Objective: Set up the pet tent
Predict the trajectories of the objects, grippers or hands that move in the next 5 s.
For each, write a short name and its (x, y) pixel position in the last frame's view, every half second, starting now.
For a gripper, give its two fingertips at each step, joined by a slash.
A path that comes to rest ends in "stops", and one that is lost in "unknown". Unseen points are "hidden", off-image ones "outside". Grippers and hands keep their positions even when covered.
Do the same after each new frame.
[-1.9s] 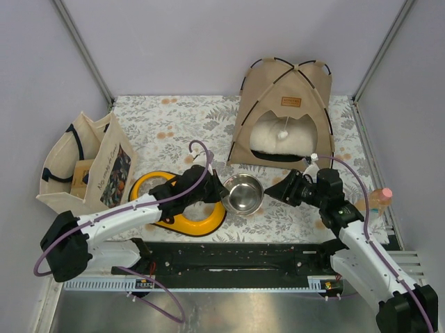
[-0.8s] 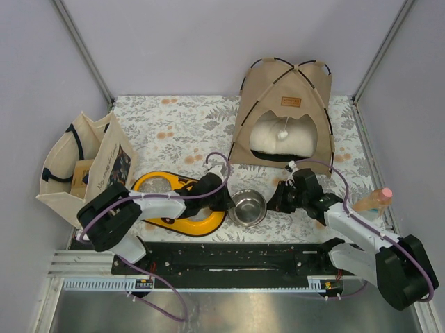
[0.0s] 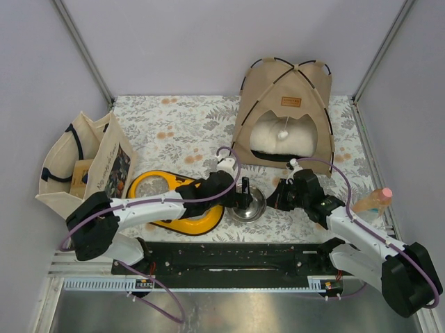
steel bowl: (247, 205) (247, 206) (247, 207) (247, 207) (247, 206) (236, 190) (203, 178) (169, 175) (156, 178) (153, 184) hidden
steel bowl: (247, 205) (247, 207) (247, 207) (247, 207) (248, 207) (249, 207) (243, 202) (219, 197) (201, 198) (194, 200) (194, 202)
robot's left gripper: (230, 194)/(252, 199) (221, 195)/(244, 199) (254, 206)/(270, 215) (263, 215)/(269, 219) (262, 210)/(263, 210) (248, 192)/(248, 192) (206, 177)/(206, 178) (171, 174)/(171, 174) (162, 179)/(163, 179) (164, 182)/(164, 182) (164, 183)/(165, 183)
robot's right gripper: (265, 203)/(265, 203) (265, 204)/(265, 204) (266, 207)/(266, 207) (266, 207)/(266, 207) (267, 207)/(267, 207) (268, 207)/(268, 207) (263, 197)/(263, 197) (241, 190)/(241, 190) (216, 191)/(216, 191) (210, 194)/(210, 194) (208, 196)/(214, 198)

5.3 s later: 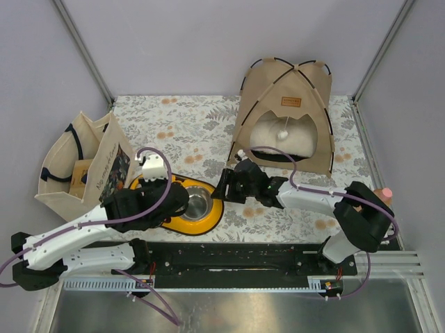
steel bowl: hidden hidden (151, 190) (151, 190) (151, 190) (151, 190) (151, 190) (151, 187) (151, 182) (152, 179) (152, 178)
steel bowl: (194, 203) (194, 203) (194, 203) (194, 203) (194, 203) (194, 203) (194, 203) (196, 199) (197, 187) (197, 179) (197, 178)
yellow double bowl holder: (176, 203) (176, 203) (176, 203) (176, 203) (176, 203) (176, 203) (176, 203) (176, 199) (176, 191) (177, 185) (177, 184)
robot's left gripper: (166, 183)/(166, 183) (162, 182)/(163, 182) (162, 178)/(162, 178) (163, 182)/(165, 182) (160, 184)/(171, 182) (160, 201)/(183, 198) (172, 218)/(172, 218) (178, 224)/(178, 224) (180, 216)/(180, 216) (183, 203)/(184, 203) (170, 192)/(192, 189)
robot's right gripper: (212, 196)/(224, 198) (222, 199)/(234, 200) (229, 201)/(241, 202) (232, 204)/(244, 205) (233, 203)/(245, 204) (239, 209)/(252, 209) (238, 213)/(249, 214) (238, 214)/(249, 214) (241, 215)/(252, 215) (247, 214)/(263, 214) (284, 194)/(307, 194)

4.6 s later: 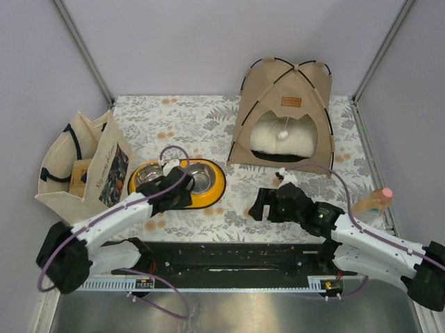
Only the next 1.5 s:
robot's left gripper: (181, 201)/(189, 200) (164, 193)/(186, 189) (135, 205)/(153, 206) (123, 213)/(139, 215)
robot's right gripper: (250, 212)/(269, 212) (299, 191)/(322, 192) (352, 202)/(374, 200) (380, 211)/(398, 205)

